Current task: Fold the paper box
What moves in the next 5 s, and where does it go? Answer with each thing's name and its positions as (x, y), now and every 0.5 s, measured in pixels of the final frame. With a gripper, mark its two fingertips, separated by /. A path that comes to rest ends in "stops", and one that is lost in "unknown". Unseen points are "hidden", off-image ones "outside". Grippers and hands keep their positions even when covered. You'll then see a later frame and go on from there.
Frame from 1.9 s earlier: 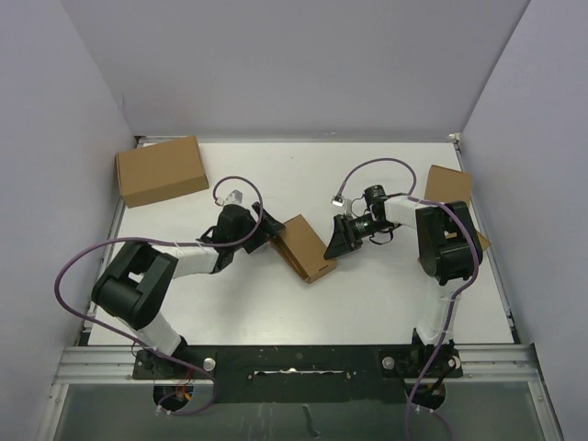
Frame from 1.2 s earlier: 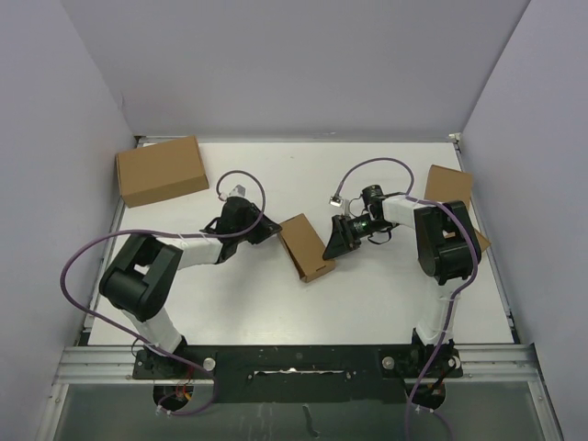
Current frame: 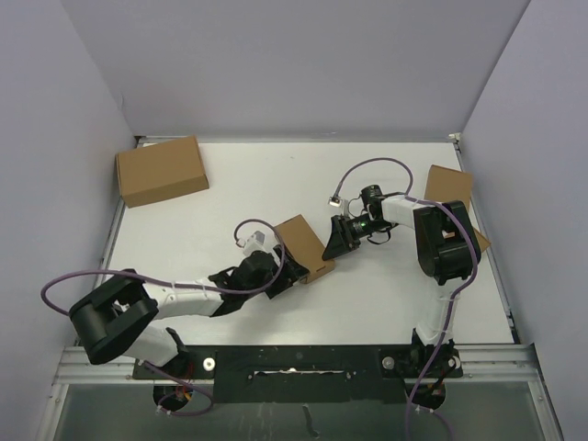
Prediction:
robot's left gripper: (291, 282)/(307, 271) (301, 278)/(308, 272) (304, 277)/(309, 272) (304, 278)/(310, 273) (305, 283)/(312, 276) (304, 284)/(310, 278) (307, 280)/(309, 278) (308, 280)/(310, 278) (306, 279)/(310, 275) (304, 279)/(311, 273) (280, 261)/(301, 255)

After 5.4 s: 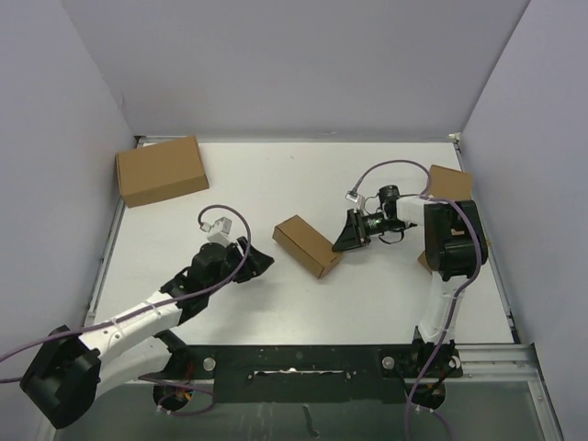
small brown cardboard box: (308, 246) (320, 235) stops
robot's left gripper: (260, 263)/(272, 259) (279, 257)/(289, 253) (289, 245)/(299, 242) (281, 258)/(290, 256) (277, 260)/(286, 258) stops
robot's right gripper: (334, 250)/(336, 250) (341, 253)/(343, 253) (361, 229)/(365, 226) (307, 205)/(308, 203) (313, 211)/(314, 210) (316, 206)/(317, 203) (307, 195)/(308, 192) (307, 203)/(308, 201) (309, 197)/(312, 191) (333, 243)/(334, 241) (341, 246)/(342, 244)

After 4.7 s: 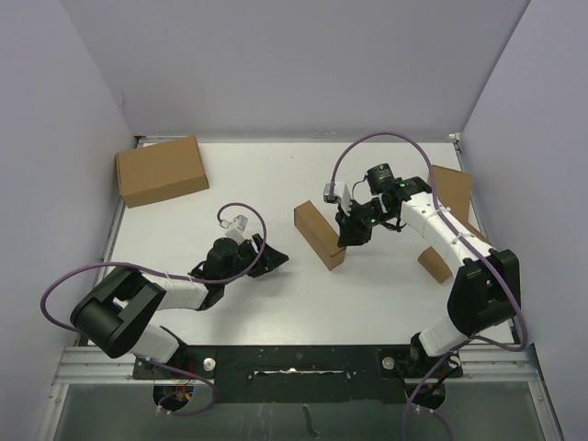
small brown cardboard box: (320, 235) (319, 234) (318, 234) (318, 233) (318, 233) (318, 233) (325, 228) (334, 224) (339, 225) (321, 227) (298, 228)
robot's left gripper: (277, 260)/(287, 256) (277, 261)/(286, 257) (277, 261)/(286, 257) (276, 261)/(286, 257) (277, 260)/(286, 257) (279, 260)/(289, 256) (280, 262)/(290, 257) (286, 254)/(295, 250) (286, 255)/(295, 251) (282, 261)/(292, 257) (260, 252)/(271, 250)
robot's right gripper: (339, 245)/(339, 243) (342, 251)/(343, 249) (342, 244)/(343, 242) (340, 248)/(341, 245) (339, 245)/(341, 238) (333, 241)/(338, 235) (350, 229)/(353, 228) (360, 224)/(362, 225) (365, 232)/(368, 232) (348, 258)/(351, 254) (307, 252)/(308, 246)

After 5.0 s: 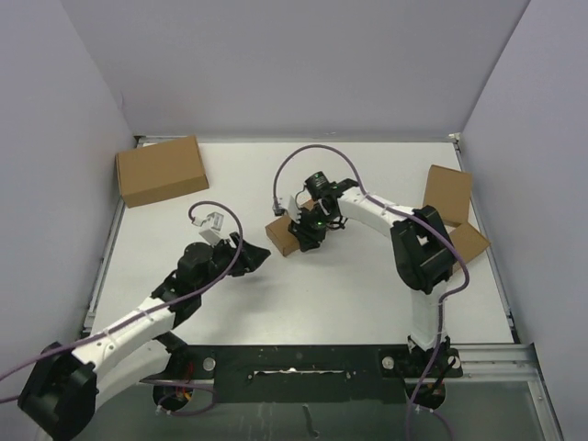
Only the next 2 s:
robot's left gripper: (257, 253)/(268, 251) (232, 248)/(257, 249) (205, 170)/(233, 169) (192, 149)/(221, 151) (192, 156)/(221, 158)
robot's right gripper: (302, 251)/(303, 244) (291, 225)/(293, 210) (370, 171)/(392, 138) (389, 158)/(420, 134) (402, 150)/(437, 136)

